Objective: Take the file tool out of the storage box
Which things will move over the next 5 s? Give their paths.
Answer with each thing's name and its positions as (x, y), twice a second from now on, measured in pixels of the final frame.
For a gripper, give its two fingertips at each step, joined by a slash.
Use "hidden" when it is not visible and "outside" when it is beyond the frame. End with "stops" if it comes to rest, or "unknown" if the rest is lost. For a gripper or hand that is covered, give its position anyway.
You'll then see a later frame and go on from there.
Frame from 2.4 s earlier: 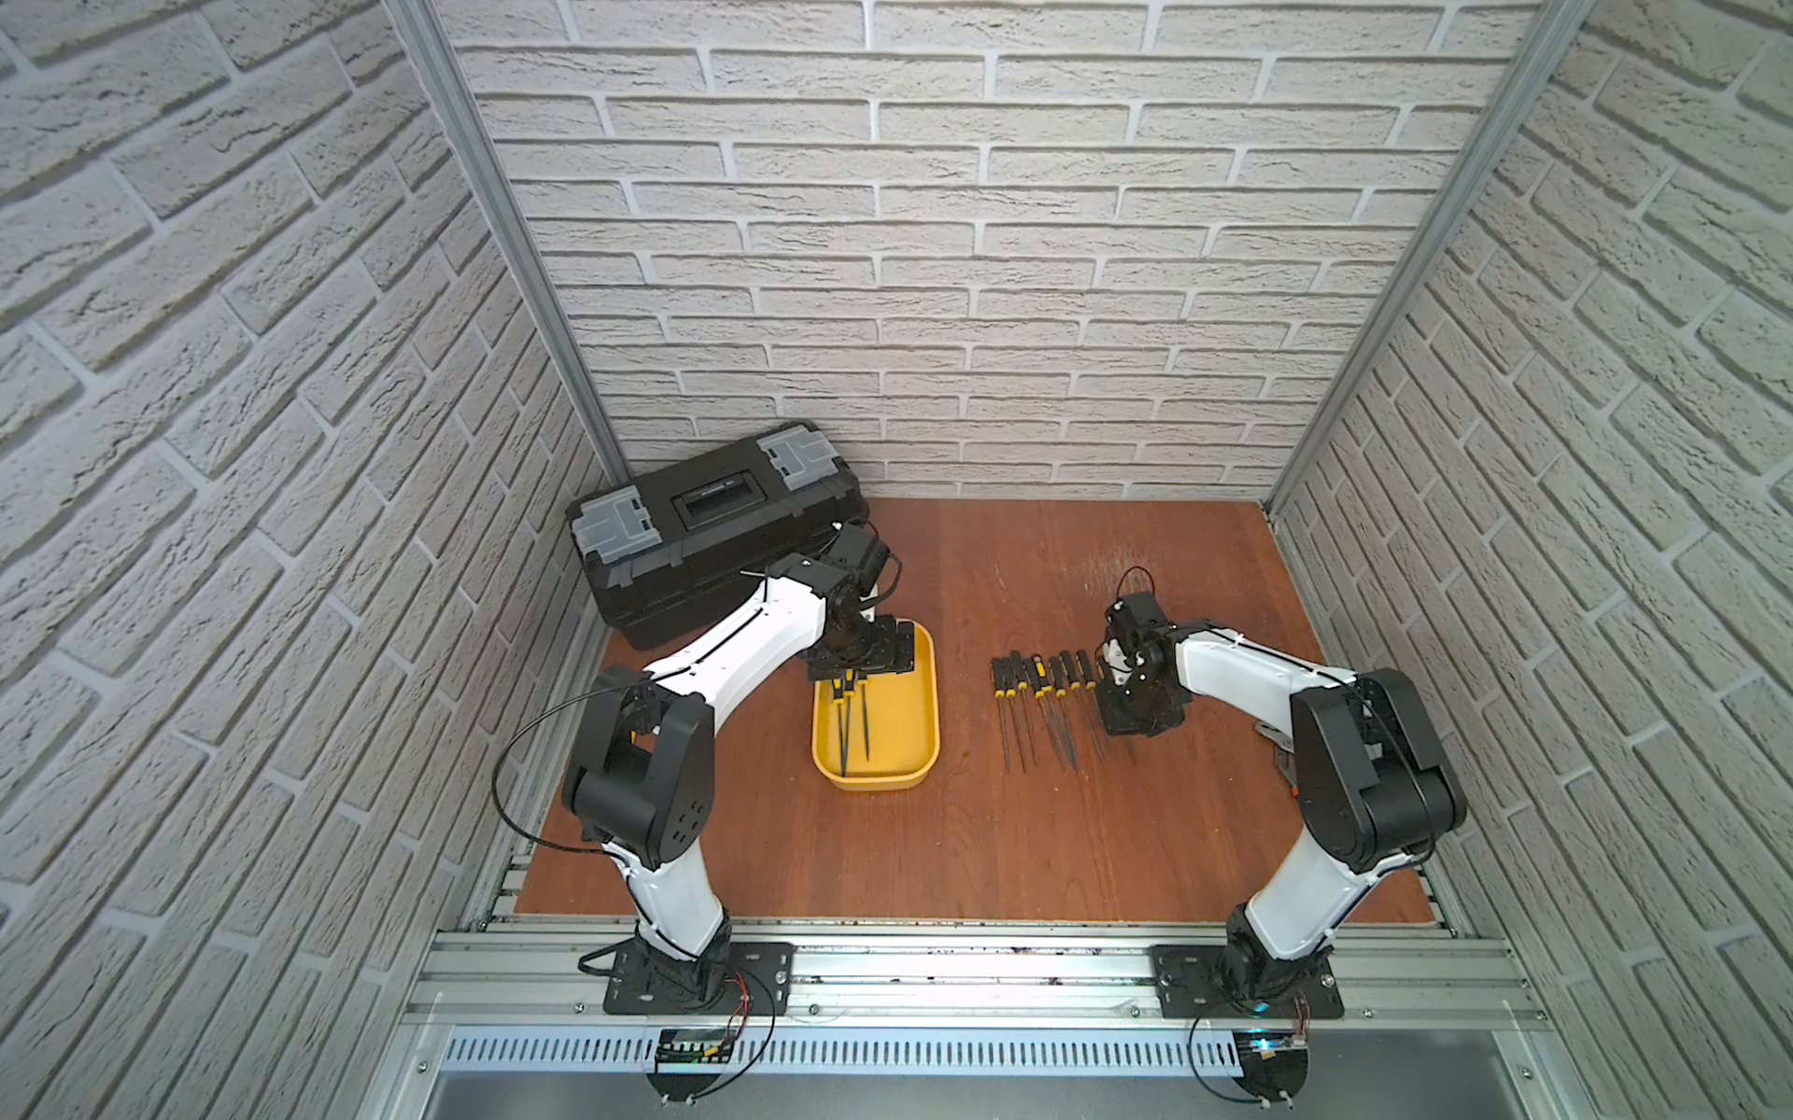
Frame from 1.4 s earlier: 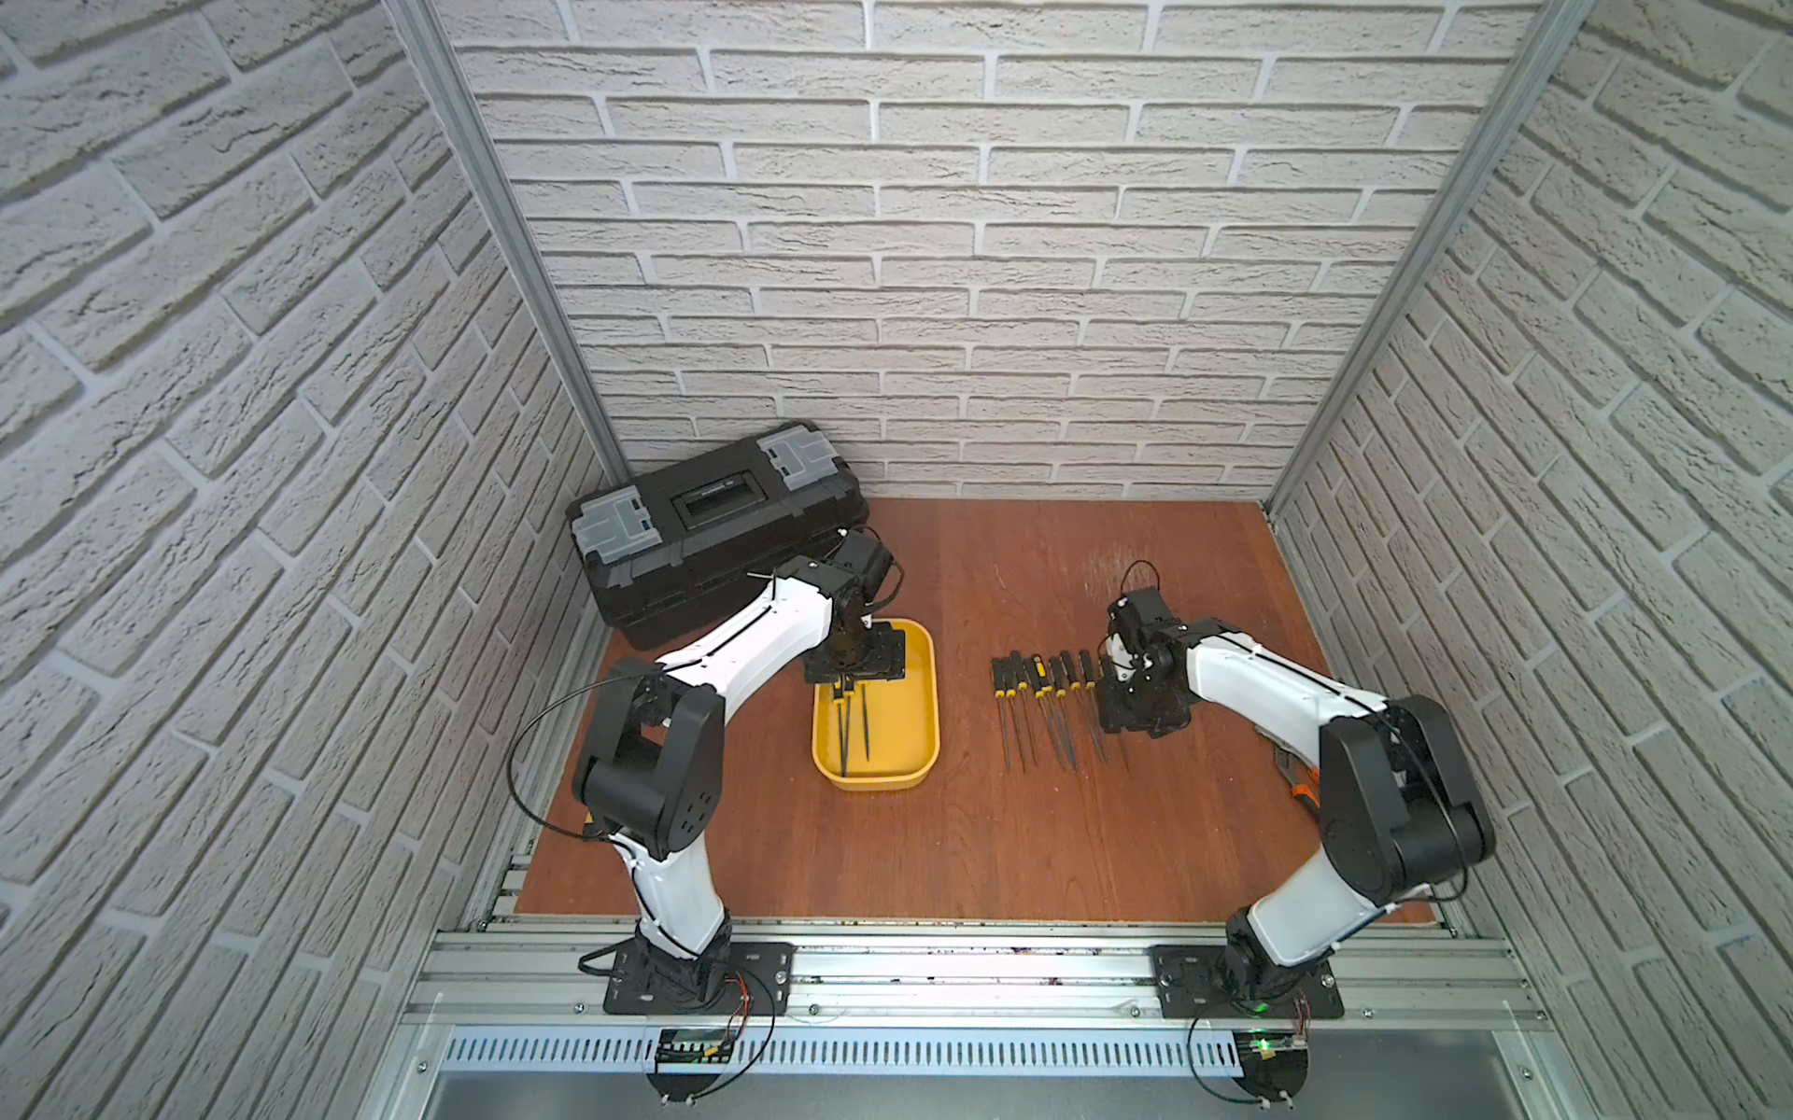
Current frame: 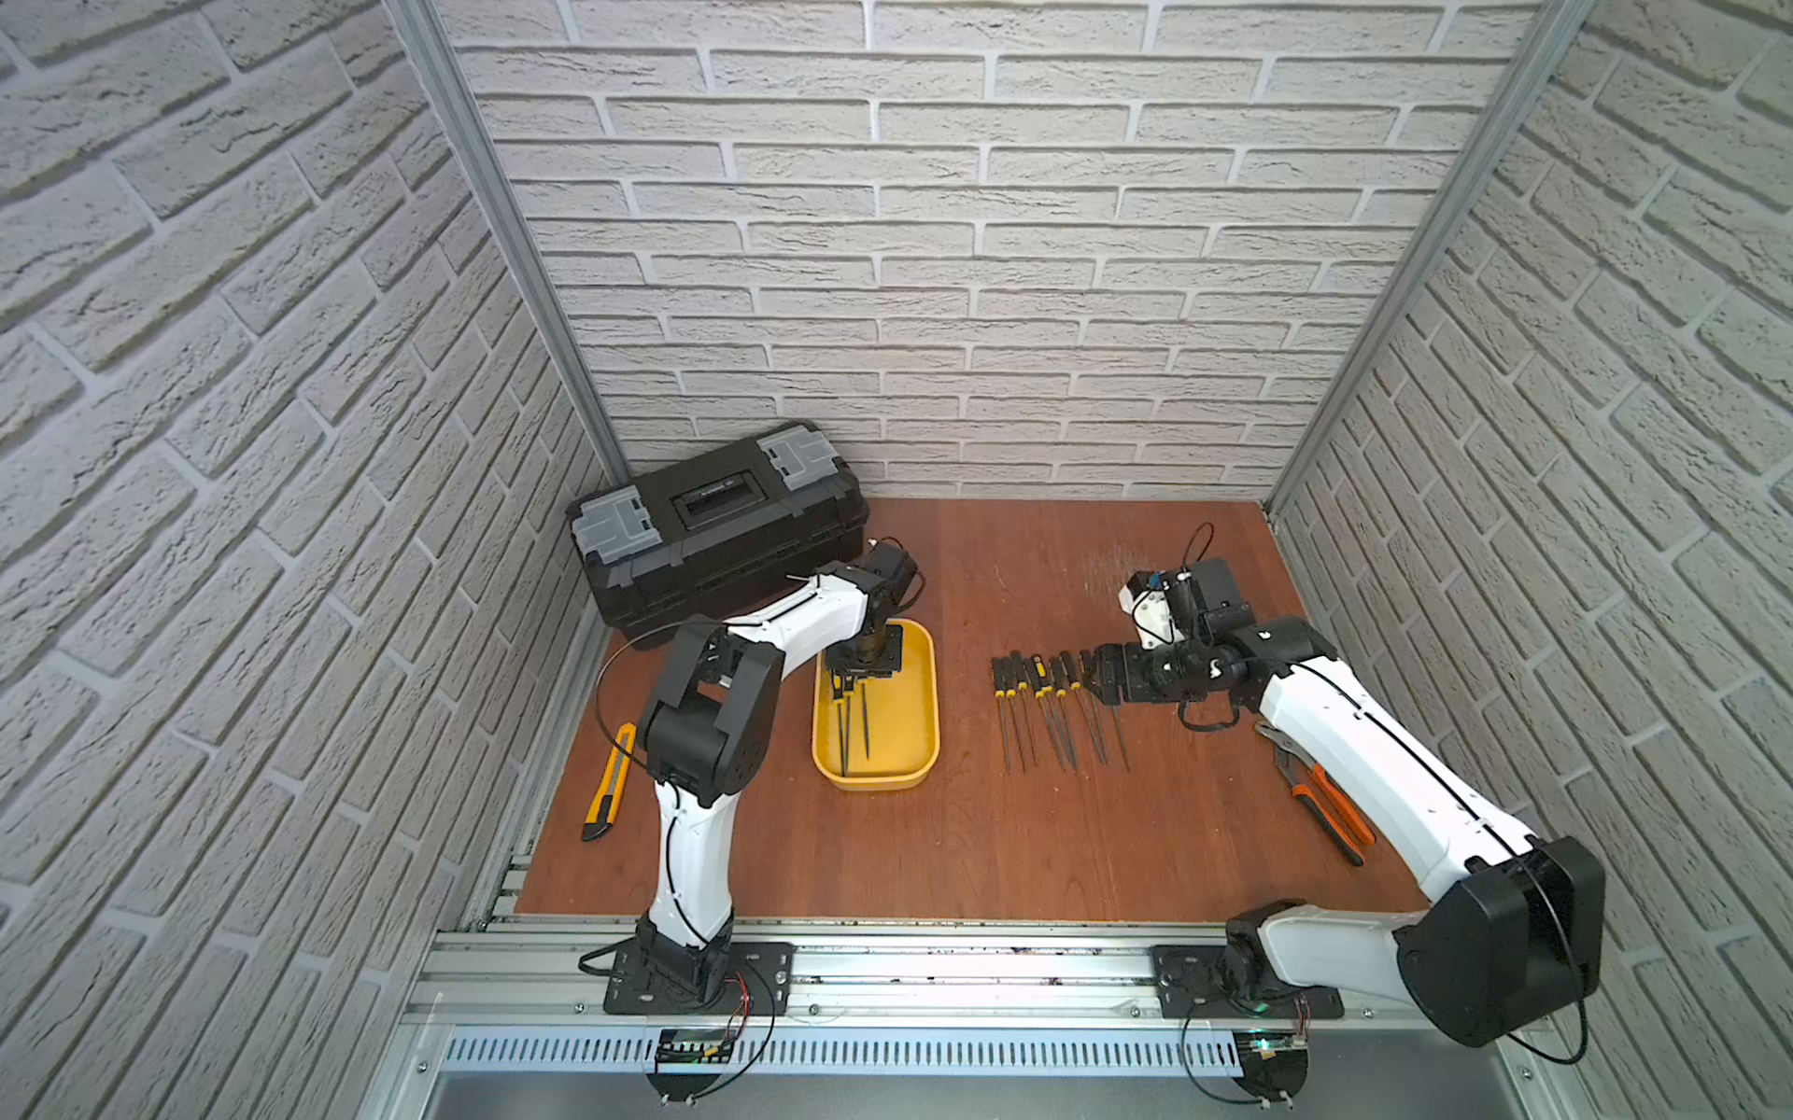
black and yellow handled file: (866, 703) (871, 695) (876, 687) (883, 675) (891, 660) (906, 655) (909, 653) (910, 652) (927, 652) (966, 662) (977, 688)
robot's left gripper: (857, 670)/(878, 671) (861, 673)/(877, 674) (868, 672)/(878, 673) (877, 639)/(887, 638) (885, 625)/(894, 622) (895, 615)/(904, 611) (899, 615)/(908, 611) (895, 616)/(911, 608) (856, 613)/(913, 589) (832, 619)/(895, 600) (823, 620)/(888, 603)
robot's right gripper: (1084, 682)/(1140, 680) (1085, 684)/(1140, 683) (1078, 687)/(1131, 686) (1005, 703)/(1047, 700) (919, 700)/(949, 697) (905, 684)/(925, 683) (905, 680)/(913, 679) (909, 682)/(913, 682) (925, 687)/(928, 687) (966, 708)/(970, 707) (984, 724)/(988, 724)

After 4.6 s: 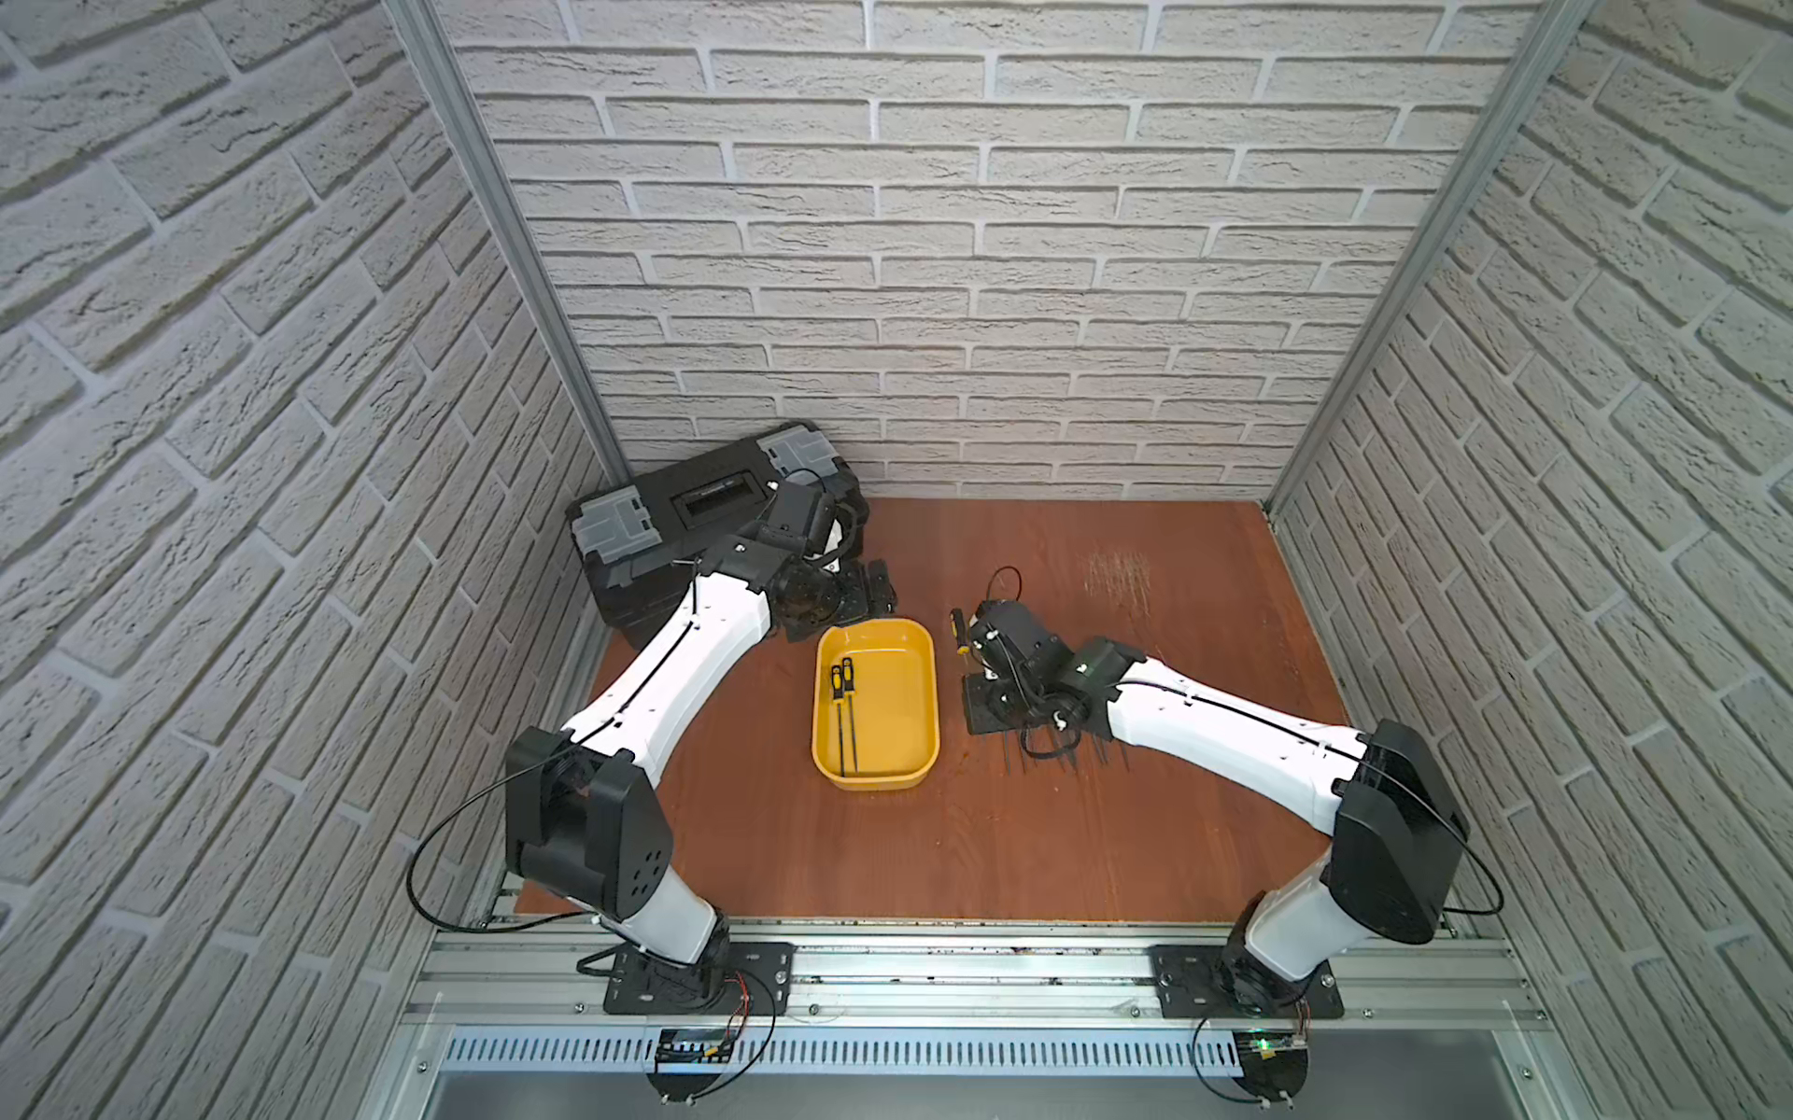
black and yellow handled file: (972, 664) (977, 692) (981, 712) stops
robot's left gripper: (830, 620)/(894, 601) (822, 620)/(888, 603) (821, 627)/(887, 610) (822, 631)/(887, 614) (824, 632)/(890, 616) (833, 646)/(888, 636) (852, 665)/(884, 663) (843, 673)/(874, 672) stops
robot's right gripper: (970, 707)/(974, 706) (985, 726)/(989, 726) (985, 743)/(989, 742) (984, 747)/(988, 747) (981, 746)/(995, 746) (981, 721)/(999, 721) (974, 696)/(1005, 694) (964, 718)/(1018, 714) (977, 711)/(1029, 708) stops

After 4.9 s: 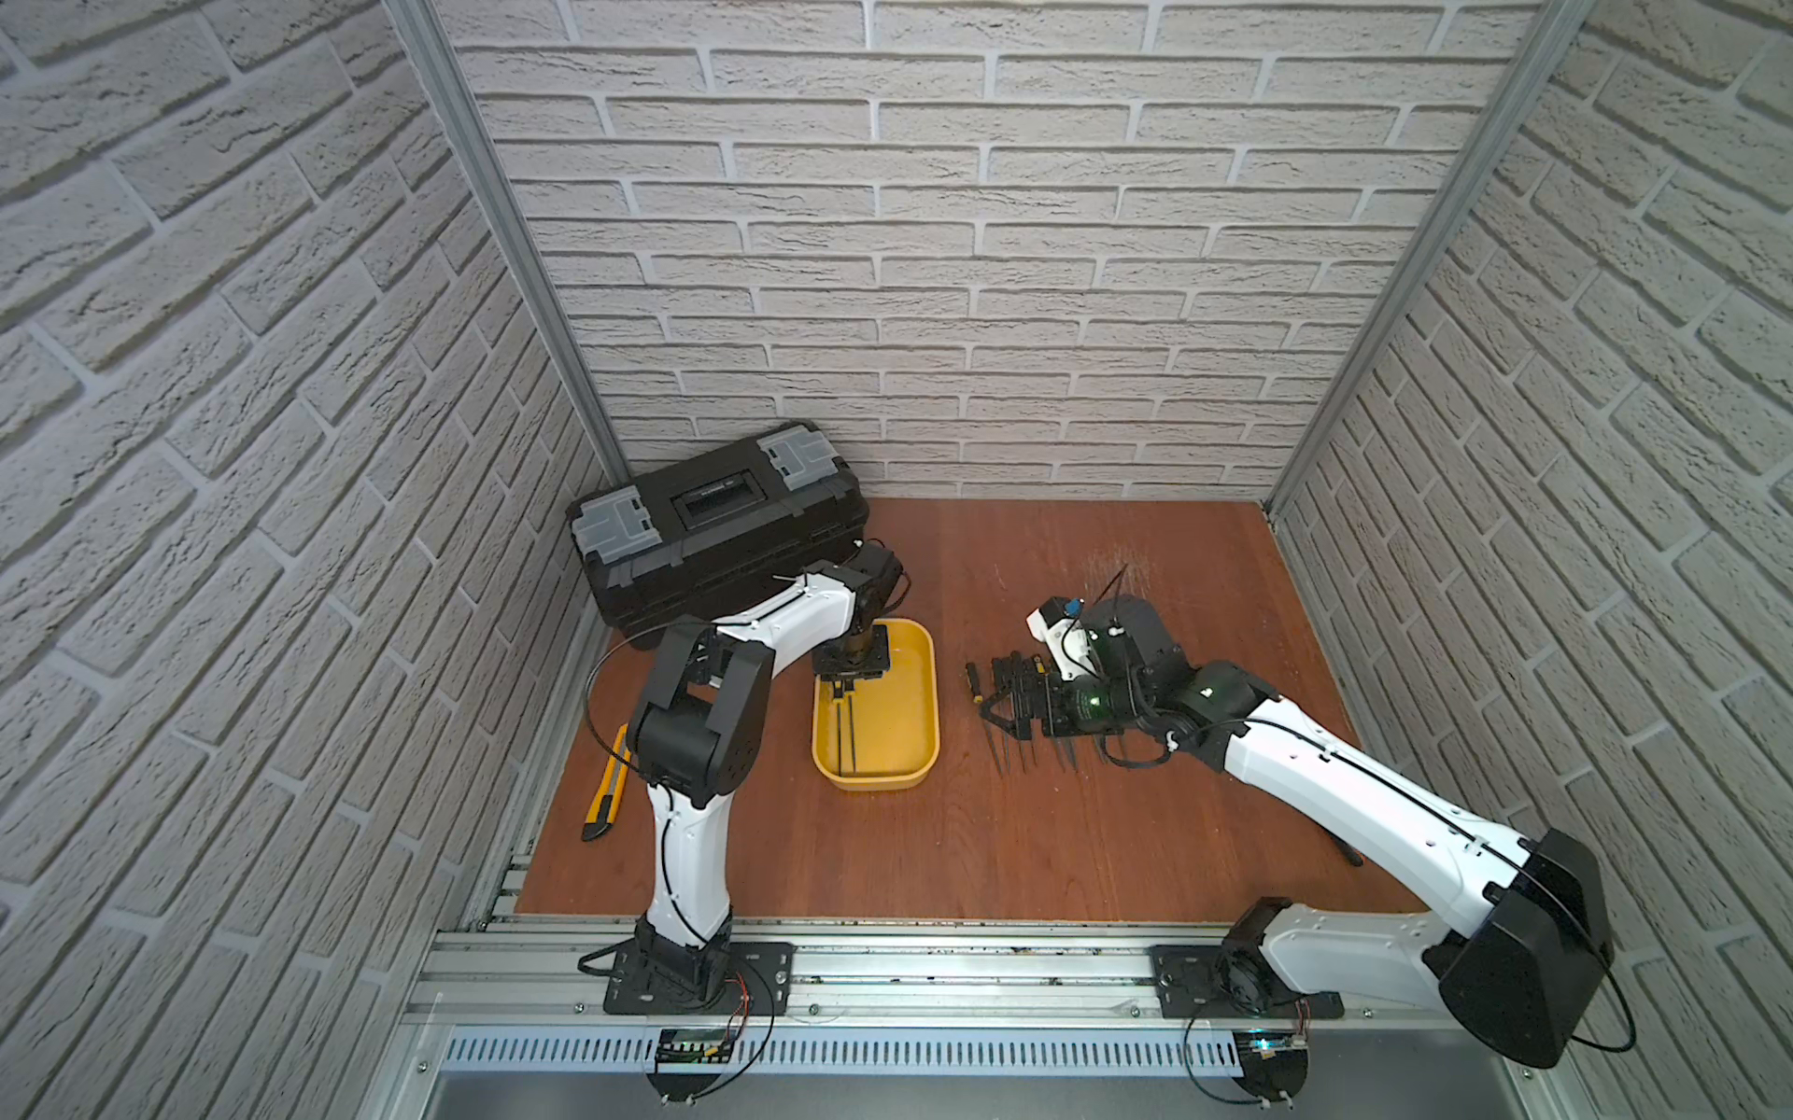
black and yellow handled file: (852, 717) (851, 717) (851, 717) (863, 713) (875, 694) (888, 679) (900, 671) (906, 668) (907, 665) (915, 660) (928, 654)
robot's left gripper: (839, 676)/(864, 675) (845, 674)/(868, 673) (847, 679)/(870, 678) (858, 676)/(869, 676) (869, 657)/(880, 656) (877, 630)/(888, 627) (890, 626)/(901, 622) (897, 622)/(907, 618) (897, 617)/(908, 612) (897, 619)/(909, 613) (864, 618)/(916, 599)
robot's right gripper: (983, 710)/(1035, 708) (986, 715)/(1038, 713) (987, 714)/(1038, 713) (989, 712)/(1039, 711) (989, 739)/(1035, 739) (954, 708)/(981, 708) (913, 693)/(935, 692) (902, 688)/(920, 687) (898, 696)/(909, 695) (906, 697)/(909, 697) (924, 694)/(927, 693)

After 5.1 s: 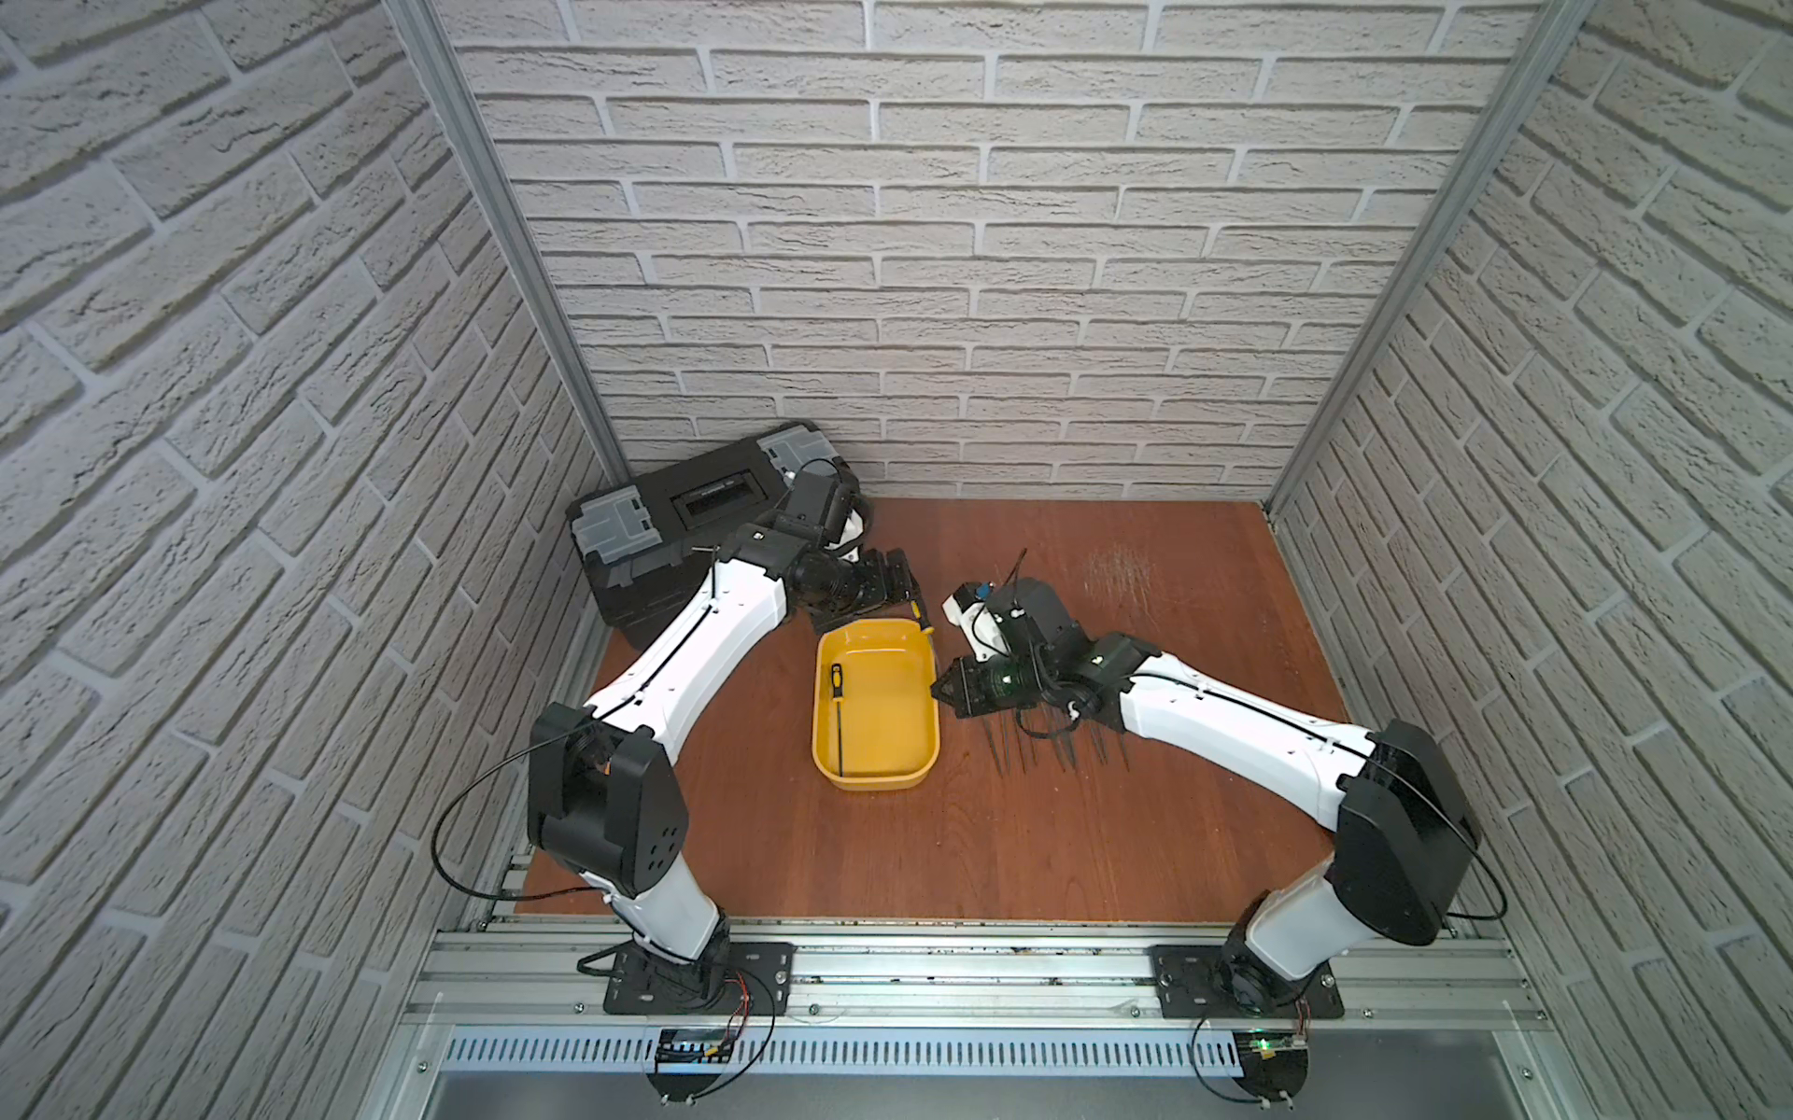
black and yellow handled file: (930, 652) (1054, 666) (1133, 683) (1136, 697) (1132, 707) stops
robot's left gripper: (857, 613)/(916, 591) (840, 621)/(904, 604) (839, 639)/(903, 624) (842, 649)/(906, 637) (841, 653)/(905, 642) (842, 654)/(906, 644) (843, 656)/(908, 645) (830, 665)/(889, 660) (842, 665)/(880, 667) (831, 673)/(863, 677) (829, 682)/(859, 685)
robot's right gripper: (934, 690)/(937, 690) (1066, 691)/(1070, 691) (1138, 721)/(1142, 722) (1141, 742)/(1145, 742) (1136, 737)/(1140, 737) (1136, 738)/(1140, 738) (1133, 740)/(1144, 740) (1133, 715)/(1154, 715) (1116, 666)/(1160, 669) (1094, 662)/(1156, 666) (1094, 661)/(1154, 663)

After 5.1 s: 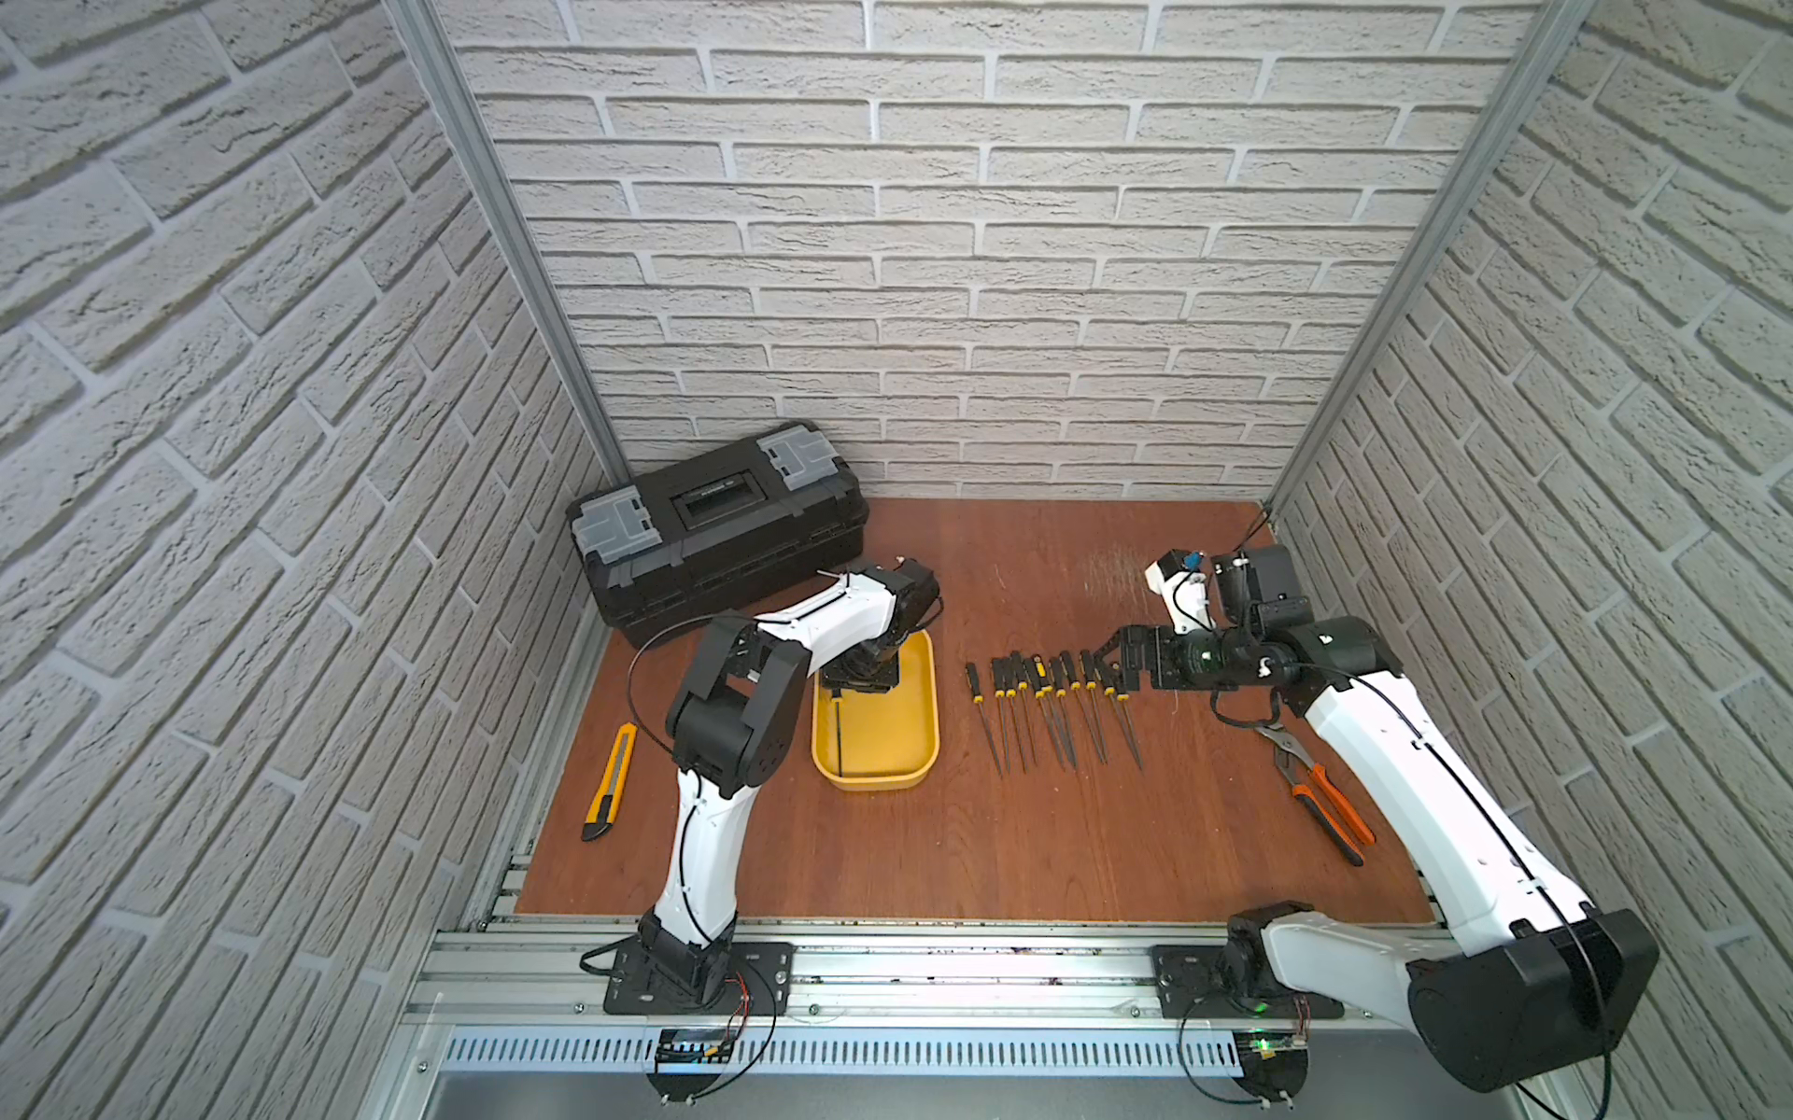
black and yellow handled file: (838, 720) (839, 719) (849, 717) (866, 717) (870, 713) (887, 690) (908, 661) (931, 642) (941, 634) stops
robot's left gripper: (829, 685)/(858, 688) (832, 688)/(858, 691) (853, 684)/(876, 684) (863, 682)/(876, 682) (867, 680)/(877, 679) (872, 641)/(883, 639) (894, 614)/(904, 610) (919, 602)/(928, 597) (932, 594)/(940, 588) stops
robot's right gripper: (1095, 661)/(1155, 662) (1096, 660)/(1157, 661) (1099, 659)/(1160, 660) (1100, 659)/(1162, 659) (1097, 665)/(1156, 666) (1078, 678)/(1128, 681) (1003, 688)/(1032, 685) (955, 666)/(977, 663) (947, 661)/(963, 658) stops

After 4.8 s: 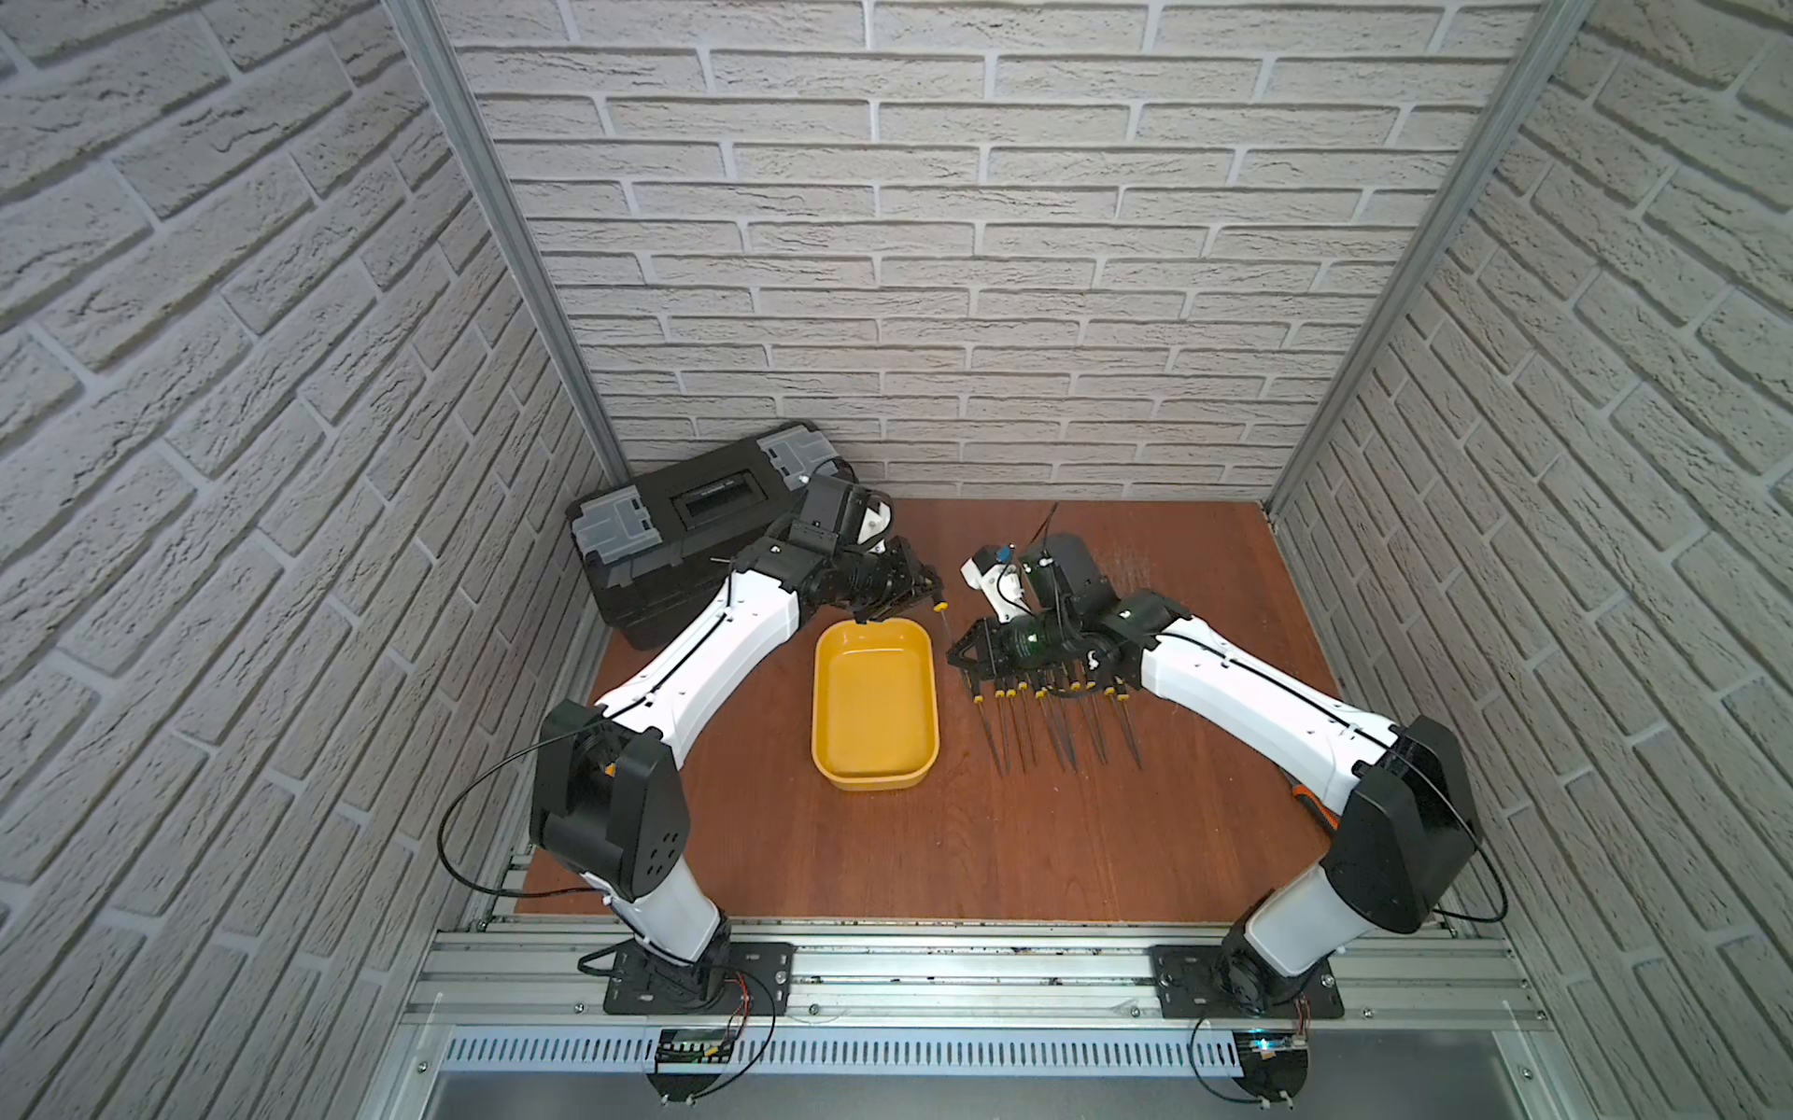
black and yellow handled file: (950, 630) (954, 635) (971, 658) (973, 688) (964, 710) stops
robot's left gripper: (934, 593)/(943, 587) (907, 606)/(948, 582) (856, 597)/(912, 568) (838, 594)/(896, 566) (827, 603)/(885, 574) (824, 605)/(883, 577) (823, 609)/(882, 581) (823, 609)/(881, 580) (808, 597)/(868, 572) (774, 580)/(837, 556) (749, 596)/(815, 575)
robot's right gripper: (947, 659)/(951, 659) (952, 666)/(955, 666) (980, 696)/(984, 695) (974, 719)/(978, 719) (966, 731)/(969, 731) (962, 738)/(966, 738) (963, 739)/(966, 739) (960, 741)/(971, 740) (948, 714)/(983, 709) (985, 670)/(1050, 658) (1029, 682)/(1094, 672)

